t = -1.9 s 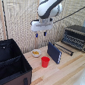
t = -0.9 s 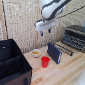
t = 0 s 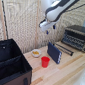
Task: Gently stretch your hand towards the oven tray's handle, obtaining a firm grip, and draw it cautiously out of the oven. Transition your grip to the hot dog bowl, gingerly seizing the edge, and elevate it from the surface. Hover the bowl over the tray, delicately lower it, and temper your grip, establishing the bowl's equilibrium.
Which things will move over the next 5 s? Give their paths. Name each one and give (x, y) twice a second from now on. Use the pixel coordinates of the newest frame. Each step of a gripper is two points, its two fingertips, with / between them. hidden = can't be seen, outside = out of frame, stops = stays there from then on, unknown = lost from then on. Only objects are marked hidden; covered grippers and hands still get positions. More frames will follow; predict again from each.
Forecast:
gripper: (54, 29)/(48, 33) (58, 28)/(52, 33) (61, 28)/(56, 34) (65, 27)/(60, 33) (68, 27)/(64, 33) (69, 28)/(66, 34) (70, 31)/(67, 37) (70, 33)/(67, 39) (74, 35)/(70, 41) (76, 37)/(72, 42) (75, 39)/(73, 42)

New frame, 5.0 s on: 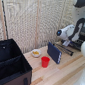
dark metal oven tray: (78, 38) (78, 38) (76, 38) (75, 39) (74, 39) stops
gripper: (75, 39)/(73, 42) (75, 39)/(75, 39) (73, 40)/(73, 40) (70, 41)/(70, 41) (68, 42)/(68, 42) (68, 40)/(66, 43) (66, 34)/(63, 40) (65, 30)/(61, 36) (65, 26)/(60, 32) (63, 26)/(58, 32) (59, 30)/(53, 35)

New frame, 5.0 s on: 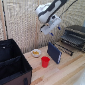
gripper: (59, 30)/(53, 35) (56, 33)/(49, 37) (50, 35)/(43, 37) (46, 37)/(38, 38) (45, 39)/(38, 40) (44, 44)/(37, 45) (44, 48)/(37, 49) (45, 50)/(38, 51) (43, 51)/(38, 52) (42, 52)/(40, 52) (40, 52)/(40, 52)

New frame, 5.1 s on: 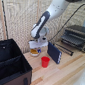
white bowl with hot dog: (35, 53) (35, 53) (35, 52) (35, 52) (35, 52) (34, 52) (35, 52) (34, 52) (34, 53) (35, 49) (35, 44)
gripper: (40, 52)/(40, 52) (40, 46)/(39, 46) (40, 39)/(40, 39) (40, 43)/(37, 43) (42, 49)/(36, 50) (42, 50)/(35, 51) (41, 51)/(35, 51) (40, 51)/(37, 51) (40, 52)/(39, 52) (40, 50)/(39, 50) (40, 44)/(39, 44)

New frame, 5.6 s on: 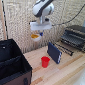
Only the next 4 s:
white bowl with hot dog: (36, 38) (40, 30) (43, 24) (49, 20) (56, 17) (64, 21) (69, 27) (70, 33) (70, 36)
gripper: (42, 36)/(41, 36) (45, 28)/(45, 28) (48, 22)/(48, 23) (54, 18)/(53, 18) (60, 16)/(60, 16) (68, 20)/(68, 20) (74, 27)/(74, 27) (74, 33)/(74, 33) (75, 36)/(74, 36)

